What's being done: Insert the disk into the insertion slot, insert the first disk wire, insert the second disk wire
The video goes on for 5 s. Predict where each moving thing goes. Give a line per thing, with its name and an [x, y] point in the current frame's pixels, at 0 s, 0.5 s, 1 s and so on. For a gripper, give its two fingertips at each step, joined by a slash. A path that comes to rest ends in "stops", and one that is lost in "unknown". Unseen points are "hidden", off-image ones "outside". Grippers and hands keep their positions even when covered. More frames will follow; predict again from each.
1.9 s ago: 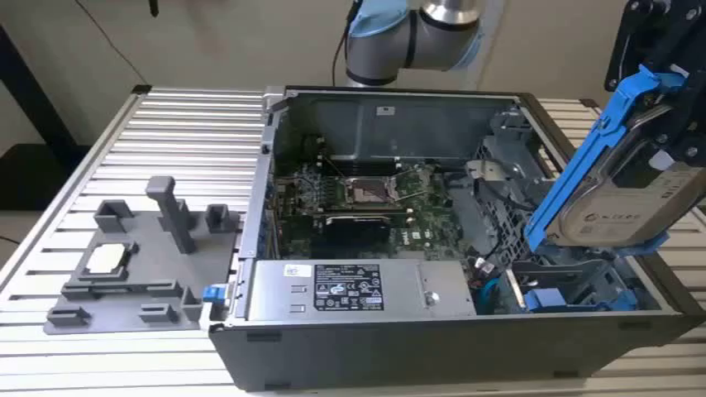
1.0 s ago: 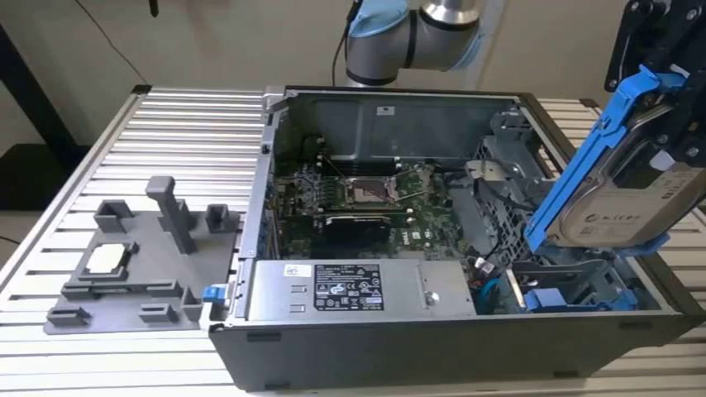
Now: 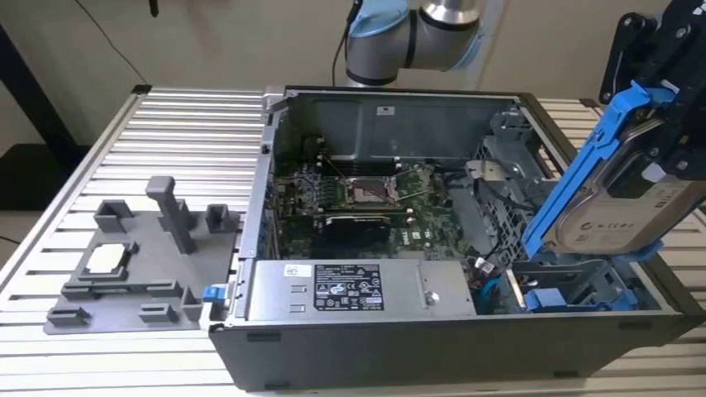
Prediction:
hard disk in blue caddy: [627, 182] [624, 189] [624, 197] [622, 205] [616, 211] [611, 216] [607, 220] [603, 224] [599, 228] [593, 235] [589, 240]
gripper: [602, 174]/[621, 196] [601, 182]/[619, 203] [604, 189]/[622, 210] [605, 196]/[622, 217] [599, 203]/[616, 224] [597, 207]/[614, 228] [597, 209]/[613, 230] [594, 211]/[610, 232] [588, 216]/[603, 237] [582, 220]/[597, 241] [579, 226]/[592, 246]

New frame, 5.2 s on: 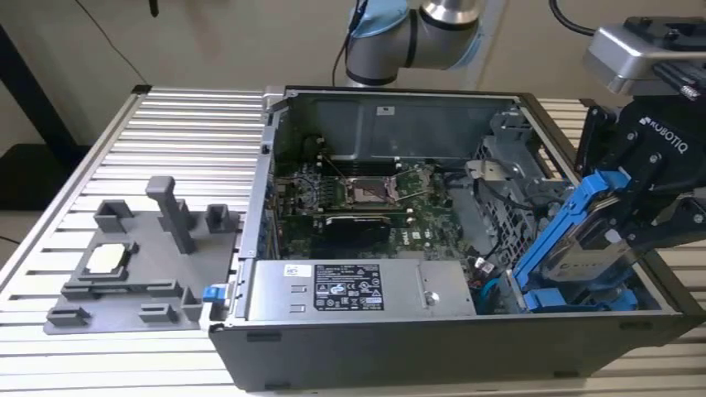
hard disk in blue caddy: [587, 241] [582, 248] [578, 254] [575, 259] [572, 263] [570, 267] [569, 268] [564, 282] [556, 301] stops
gripper: [576, 228]/[590, 249] [572, 234]/[585, 254] [567, 240]/[580, 260] [563, 246]/[575, 266] [559, 251]/[570, 271] [555, 256]/[567, 276] [555, 256]/[566, 276] [553, 252]/[569, 279] [553, 249]/[571, 281] [560, 239]/[580, 272] [567, 230]/[588, 263]

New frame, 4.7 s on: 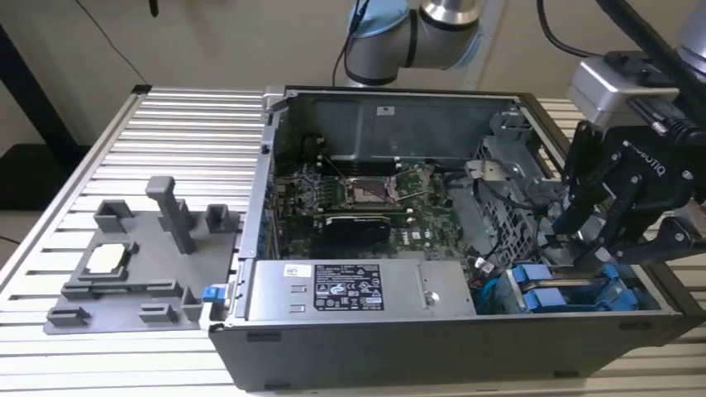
gripper: [564, 234]/[584, 267] [567, 229]/[588, 262] [578, 229]/[601, 261] [594, 228]/[618, 260] [604, 226]/[629, 258] [602, 224]/[628, 256] [600, 222]/[627, 252] [603, 217]/[629, 247] [605, 212]/[631, 241] stops

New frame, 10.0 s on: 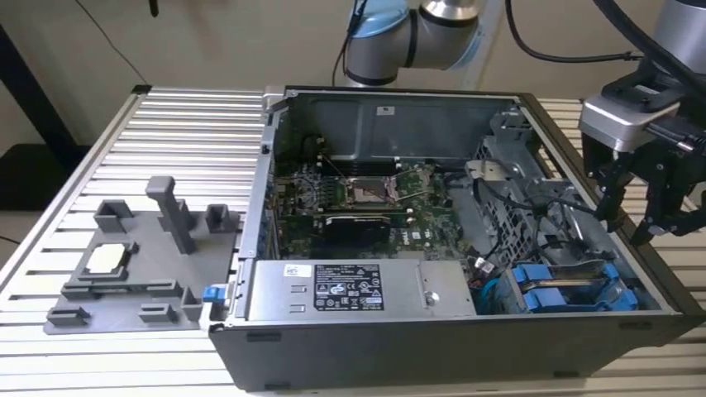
black disk cable with connector: [569, 204] [569, 204] [570, 204] [571, 204] [573, 204] [574, 204] [574, 204] [570, 206] [565, 208] [559, 210] [557, 212]
gripper: [606, 218]/[640, 242] [606, 218]/[639, 241] [606, 217]/[639, 241] [611, 223]/[631, 237] [617, 226]/[626, 233] [617, 227]/[625, 233] [617, 227]/[625, 233] [615, 227]/[623, 233] [604, 229]/[612, 235] [598, 231]/[606, 237] [591, 233]/[599, 239]

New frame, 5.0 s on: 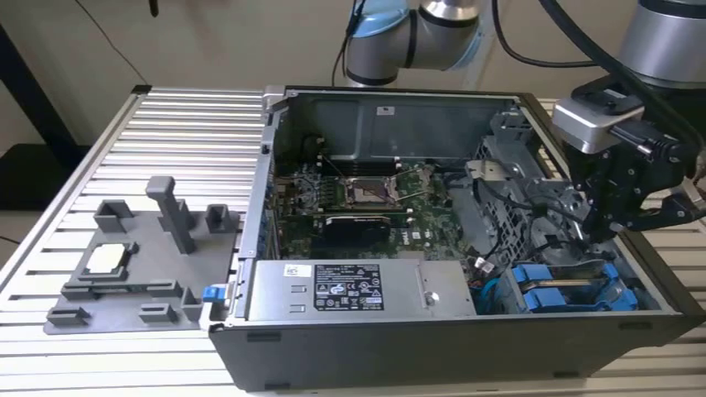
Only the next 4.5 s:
gripper: [591, 233]/[599, 239] [584, 234]/[592, 240] [588, 234]/[595, 241] [591, 234]/[598, 241] [585, 235]/[593, 241] [584, 235]/[591, 241] [584, 235]/[590, 241] [580, 230]/[586, 236] [583, 234]/[589, 241] [591, 246]/[597, 253]

